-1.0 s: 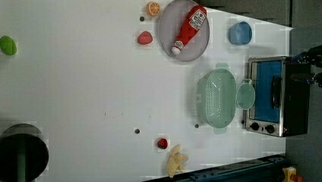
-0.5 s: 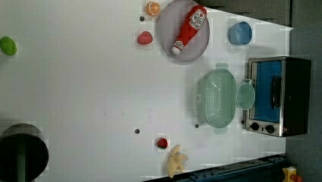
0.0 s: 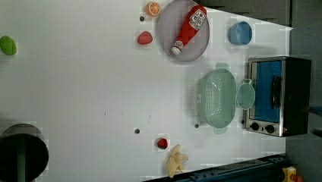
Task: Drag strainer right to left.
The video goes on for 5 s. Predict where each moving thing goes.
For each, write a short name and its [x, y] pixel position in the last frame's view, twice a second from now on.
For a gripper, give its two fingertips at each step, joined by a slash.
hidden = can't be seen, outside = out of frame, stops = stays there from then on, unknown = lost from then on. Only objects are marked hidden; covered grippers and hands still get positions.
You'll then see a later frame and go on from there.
green oval strainer: [217, 99] [217, 99] [217, 99] [217, 98] [216, 98] [211, 97] [199, 96] [185, 101] [176, 99] [167, 96] [150, 98]
black robot gripper: [302, 109]/[311, 131] [234, 105]/[242, 126] [221, 84]/[225, 105] [213, 84]/[215, 105] [206, 85]/[205, 107] [200, 86]/[200, 108] [187, 86]/[187, 110] [171, 92]/[173, 117] [162, 86]/[162, 112] [151, 82]/[150, 108] [131, 84]/[133, 111]

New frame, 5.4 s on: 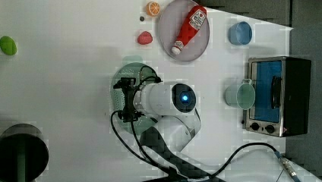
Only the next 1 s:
black robot gripper: [114, 86]/[117, 114] [128, 98]/[134, 125] [136, 105]/[143, 132]

